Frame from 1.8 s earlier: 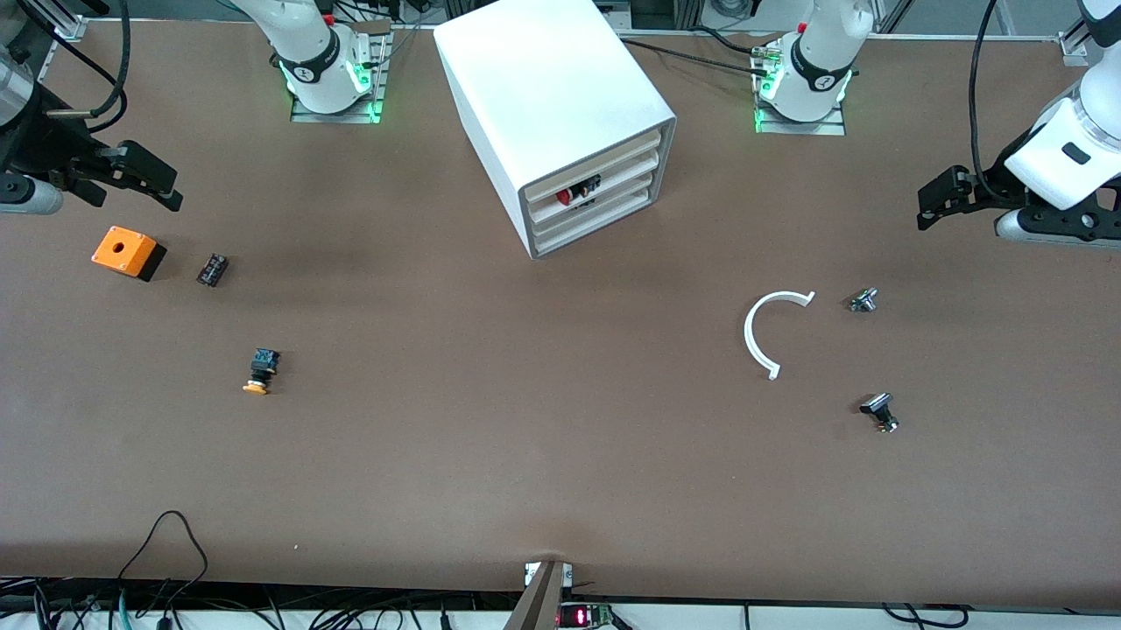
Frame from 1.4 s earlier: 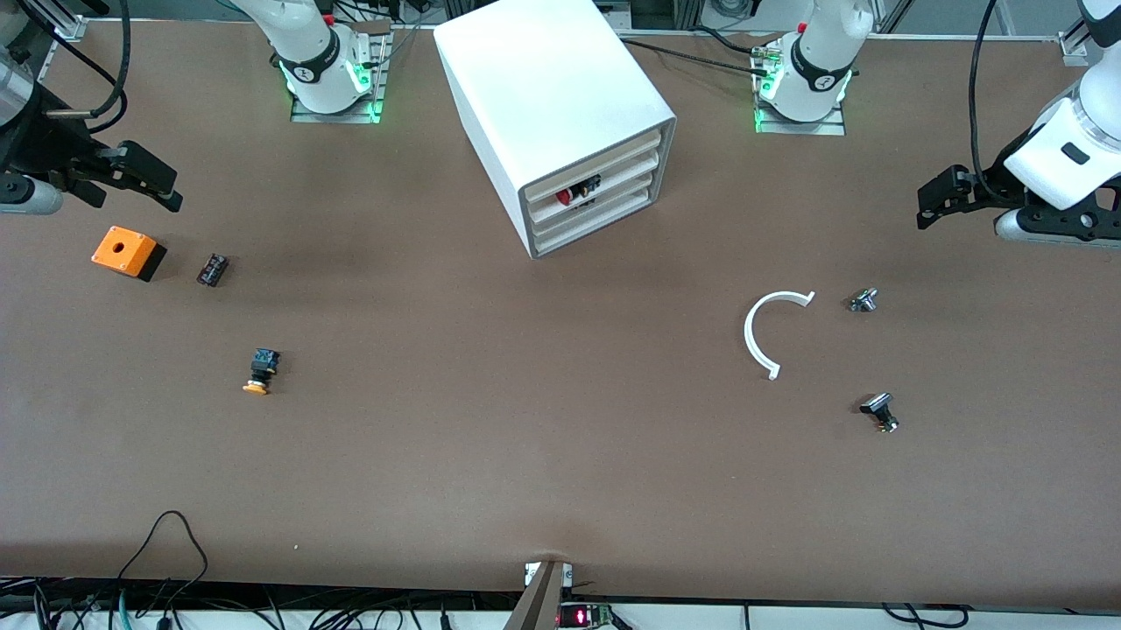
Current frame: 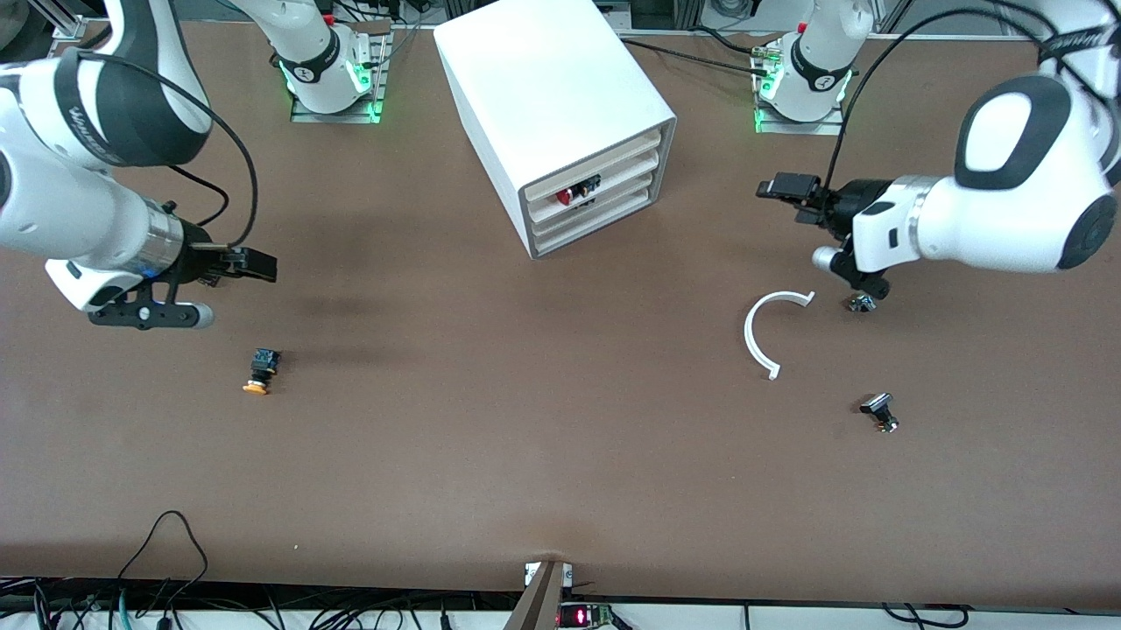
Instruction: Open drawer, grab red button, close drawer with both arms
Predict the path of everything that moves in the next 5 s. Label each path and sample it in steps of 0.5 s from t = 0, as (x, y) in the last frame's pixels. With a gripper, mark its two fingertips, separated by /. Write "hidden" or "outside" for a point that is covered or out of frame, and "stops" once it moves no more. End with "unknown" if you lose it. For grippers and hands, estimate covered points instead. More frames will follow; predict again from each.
red push button: (578, 189) (578, 189) (578, 189) (578, 189) (578, 189) (582, 194) (600, 221) (619, 253) stops
white drawer: (576, 151) (576, 151) (576, 151) (576, 151) (576, 151) (579, 156) (596, 183) (612, 211) stops
robot's left gripper: (758, 190)/(793, 215) (685, 207)/(703, 240) (642, 192)/(648, 216) (621, 184)/(624, 201) (614, 177)/(615, 184) (612, 176)/(612, 180) (644, 217)/(644, 222) (659, 246)/(660, 250) (675, 249)/(676, 267) (722, 238)/(724, 263) (778, 238)/(801, 261)
robot's right gripper: (212, 274)/(271, 277) (275, 291)/(329, 303) (323, 290)/(373, 310) (362, 281)/(408, 308) (400, 284)/(442, 315) (431, 285)/(471, 321) (481, 283)/(517, 325) (550, 270)/(581, 313) (593, 241)/(627, 279) (602, 232)/(638, 265) (610, 244)/(631, 265)

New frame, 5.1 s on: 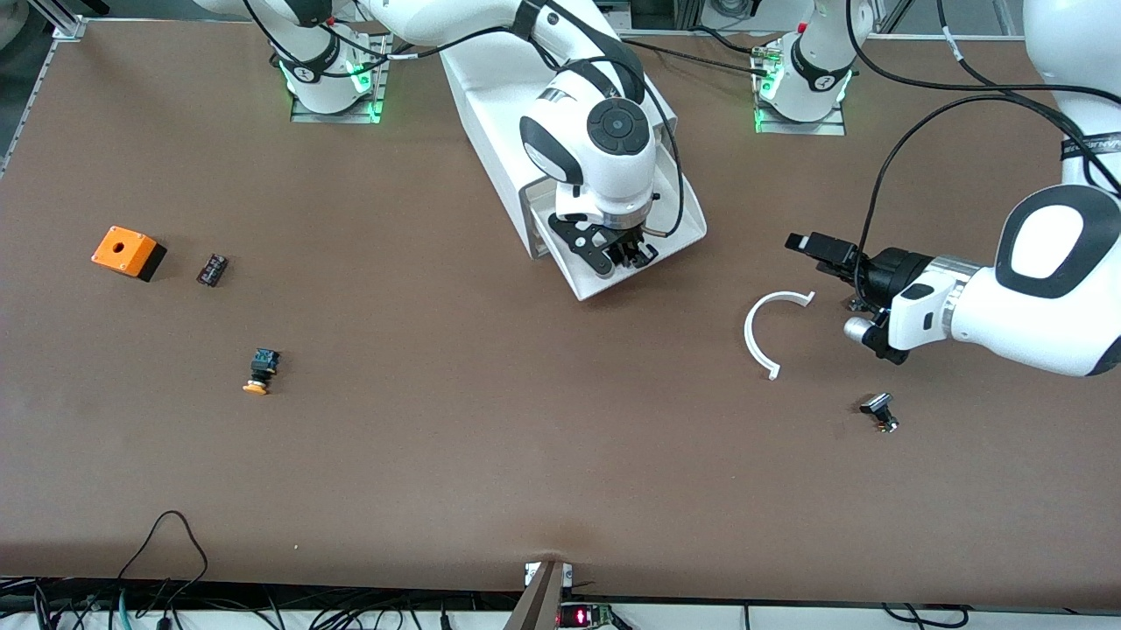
red push button: (620, 261) (612, 260) (542, 277) (427, 343) (342, 372) (307, 367) stops
white drawer: (615, 217) (615, 217) (615, 217) (615, 217) (615, 217) (615, 217) (615, 217) (612, 212) (592, 178) (580, 157) (576, 151)
robot's left gripper: (788, 240)/(816, 262) (786, 241)/(837, 258) (768, 246)/(834, 258) (762, 295)/(824, 300) (697, 322)/(749, 312) (642, 285)/(688, 266) (646, 293)/(691, 272) (624, 282)/(668, 261) (605, 250)/(651, 233) (592, 225)/(637, 209) (583, 212)/(628, 198)
robot's right gripper: (613, 248)/(629, 262) (608, 251)/(623, 265) (544, 267)/(564, 281) (419, 333)/(443, 341) (329, 366)/(351, 368) (297, 363)/(317, 362) (284, 362)/(303, 360) (268, 370)/(311, 367) (230, 378)/(283, 371) (179, 321)/(240, 317) (134, 253)/(201, 255)

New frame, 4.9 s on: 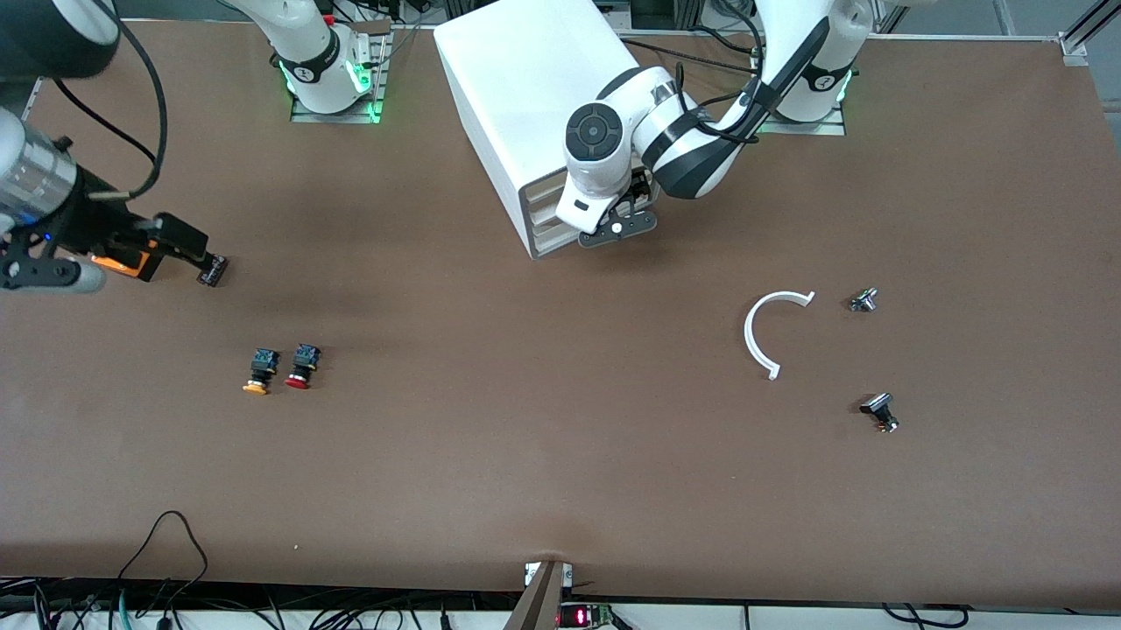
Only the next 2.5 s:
robot's left gripper: (584, 213)/(629, 199) (581, 208)/(626, 194) (624, 227)/(675, 214) (727, 261)/(787, 256) (870, 260)/(940, 267) (928, 246)/(999, 248)
robot's right gripper: (140, 263)/(206, 265) (87, 209)/(157, 213) (68, 189)/(141, 196) stops

